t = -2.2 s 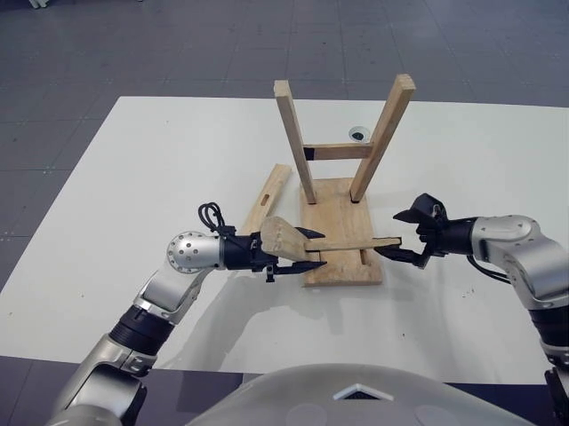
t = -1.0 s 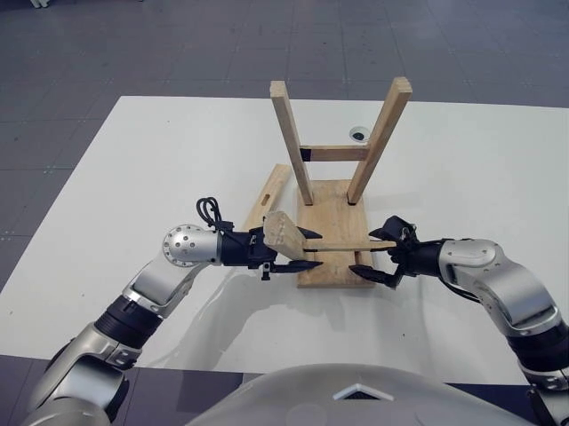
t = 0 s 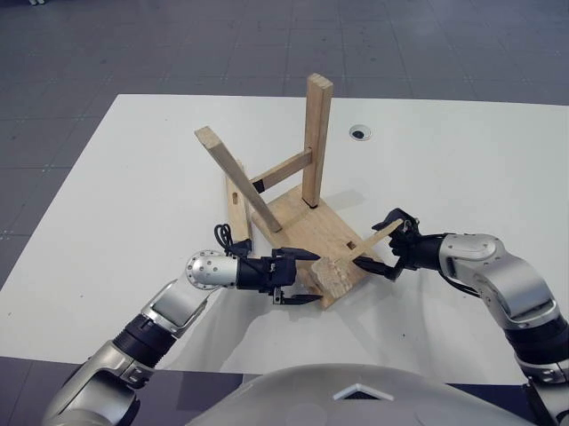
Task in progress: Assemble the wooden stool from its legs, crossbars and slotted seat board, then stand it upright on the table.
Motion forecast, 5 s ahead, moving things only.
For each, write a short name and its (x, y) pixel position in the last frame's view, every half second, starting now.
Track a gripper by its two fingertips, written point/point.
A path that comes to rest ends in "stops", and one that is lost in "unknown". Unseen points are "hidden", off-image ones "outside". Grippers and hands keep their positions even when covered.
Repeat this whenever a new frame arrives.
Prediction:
wooden stool frame: (300, 209) (303, 206) (306, 203) (312, 194) (313, 192) (320, 188) stops
left gripper: (323, 296)/(321, 257) (310, 293)/(308, 255) (298, 289)/(294, 253) (300, 280)/(291, 247) (299, 268)/(286, 237) (295, 247)/(280, 218) (281, 225)/(259, 199) (258, 189)/(222, 178) (248, 190)/(210, 189) (251, 224)/(220, 223) (259, 122)/(235, 122)
right gripper: (352, 260)/(372, 227) (362, 250)/(379, 220) (372, 240)/(387, 214) (385, 227)/(402, 201) (389, 233)/(418, 208) (374, 244)/(400, 217) (366, 246)/(393, 218) (371, 238)/(402, 213) (375, 231)/(408, 209) (371, 231)/(405, 210) (383, 126)/(415, 115)

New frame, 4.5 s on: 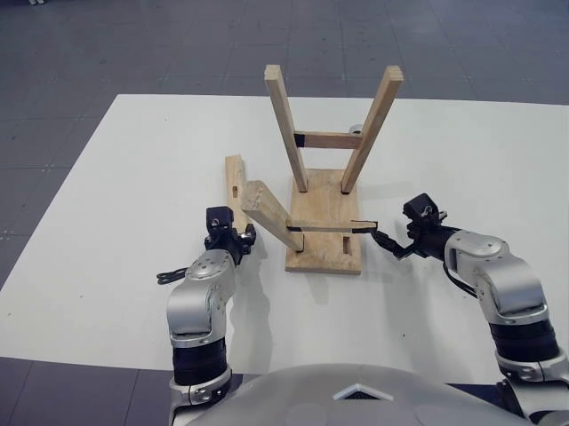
slotted wooden leg: (236, 200) hidden hidden (307, 11) (326, 21) (362, 68) (452, 172) (450, 211) (425, 225) (419, 216) (413, 225)
left gripper: (251, 224)/(220, 223) (259, 122)/(235, 122) (267, 20)/(249, 20) (316, 28)/(293, 16) (321, 55)/(299, 39) (288, 79)/(269, 61) (212, 127)/(194, 111) (251, 161)/(229, 143) (250, 161)/(227, 146) (251, 166)/(227, 153) (256, 167)/(233, 154)
right gripper: (371, 231)/(405, 210) (383, 126)/(415, 115) (396, 21)/(425, 19) (365, 0)/(387, 0) (346, 0)/(363, 0) (365, 60)/(376, 56) (412, 211)/(414, 196) (402, 237)/(403, 215) (374, 253)/(375, 229) (364, 246)/(365, 221) (358, 250)/(361, 225)

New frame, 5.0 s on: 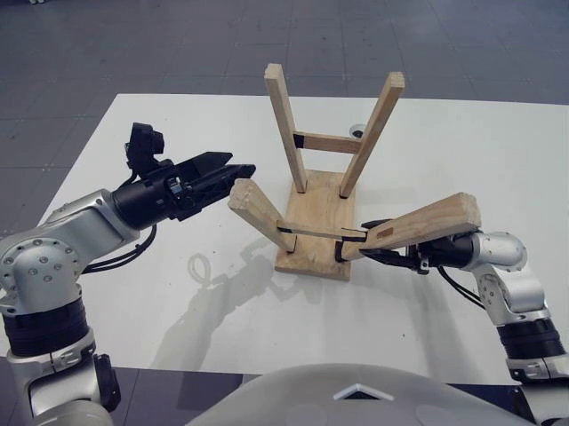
wooden stool frame: (312, 190) (309, 188) (308, 188) (305, 189) (306, 177) stops
slotted wooden leg: (413, 225) (407, 224) (391, 221) (381, 219) (374, 211) (374, 211) (374, 210) (374, 208) (374, 208) (374, 208) (368, 201)
left gripper: (256, 167)/(233, 154) (258, 168)/(234, 154) (260, 165)/(236, 154) (258, 164)/(233, 154) (244, 0)/(204, 0) (300, 113)/(285, 73) (344, 205)/(347, 137) (340, 209)/(336, 153) (331, 207)/(326, 152) (320, 219)/(322, 165) (356, 129)/(307, 102)
right gripper: (358, 250)/(361, 225) (355, 247)/(357, 222) (345, 248)/(347, 222) (341, 247)/(342, 222) (336, 238)/(342, 212) (336, 237)/(342, 212) (336, 236)/(342, 211) (336, 234)/(342, 209) stops

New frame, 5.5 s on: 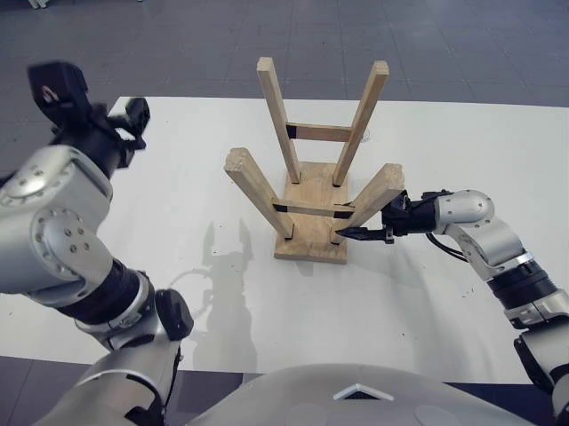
wooden stool frame: (305, 172) (308, 168) (310, 165) (308, 166) (312, 168) (322, 170) (317, 174) (317, 173) (313, 166) (310, 162) (313, 155)
slotted wooden leg: (370, 199) (370, 205) (371, 211) (372, 211) (377, 211) (389, 210) (384, 207) (386, 206) (368, 204) (365, 199) (360, 192)
left gripper: (140, 99)/(84, 98) (173, 137)/(124, 135) (201, 168)/(157, 165) (208, 167)/(170, 165) (232, 177)/(202, 169) (271, 209)/(239, 185) (272, 211)/(240, 189) (265, 227)/(233, 205) (284, 249)/(258, 228) (290, 251)/(265, 231) (304, 228)/(274, 209)
right gripper: (335, 232)/(342, 206) (334, 233)/(340, 207) (333, 234)/(338, 209) (333, 234)/(338, 209) (338, 235)/(343, 210) (349, 236)/(353, 211) (353, 250)/(365, 211) (376, 232)/(389, 197) (351, 241)/(367, 211) (369, 201)/(391, 174) (381, 170)/(417, 137)

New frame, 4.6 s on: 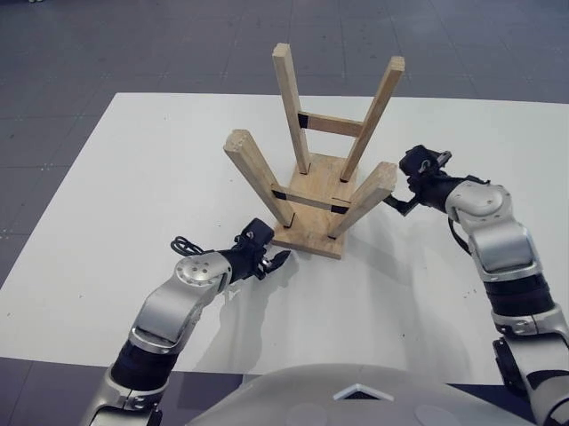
wooden stool frame: (309, 162) (314, 154) (314, 154) (314, 154) (316, 154) (318, 154) (317, 154) (318, 152) stops
slotted wooden leg: (365, 198) (358, 190) (357, 191) (357, 191) (357, 192) (357, 193) (354, 196) (344, 198) (334, 199) (319, 197) (297, 191)
left gripper: (291, 250)/(265, 231) (307, 223)/(276, 203) (325, 232)/(296, 214) (324, 232)/(295, 215) (323, 233)/(295, 216) (321, 234)/(294, 217) (319, 237)/(292, 219) outside outside outside outside
right gripper: (375, 191)/(398, 164) (382, 164)/(421, 130) (369, 39)/(412, 32) (348, 11)/(384, 9) (347, 35)/(376, 33) (359, 93)/(381, 88) (332, 194)/(354, 172) (330, 205)/(351, 182) (327, 216)/(348, 192) (314, 219)/(335, 195) (284, 211)/(306, 186)

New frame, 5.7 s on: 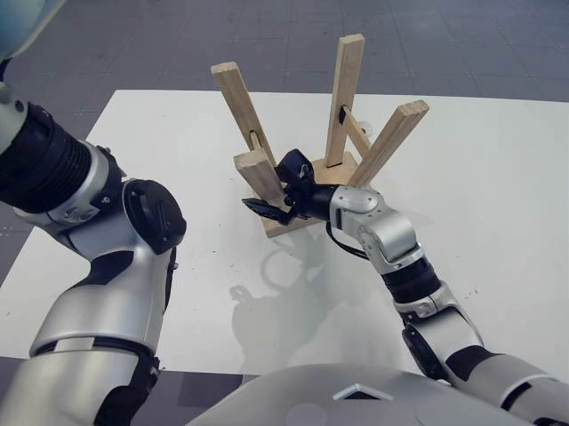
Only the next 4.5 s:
wooden stool frame: (318, 151) (327, 138) (329, 136) (330, 136) (329, 136) (334, 149) (336, 158) (337, 165) (343, 185) (353, 262)
slotted wooden leg: (265, 183) (313, 172) (326, 171) (328, 170) (328, 170) (299, 180) (278, 186) (271, 188) (269, 199) (256, 228)
left gripper: outside outside (268, 37)/(232, 26) (331, 130)/(300, 108) (342, 163)/(318, 142) (311, 174)/(291, 150) (288, 181)/(270, 155) (279, 182)/(262, 155) (276, 189)/(256, 160) (261, 194)/(242, 173)
right gripper: (242, 201)/(267, 175) (286, 182)/(311, 157) (298, 107)/(331, 85) (377, 0)/(411, 0) (407, 0)/(440, 0) (474, 8)/(498, 4) (483, 67)/(498, 47) (416, 178)/(420, 135) (406, 192)/(396, 176) (433, 185)/(405, 190)

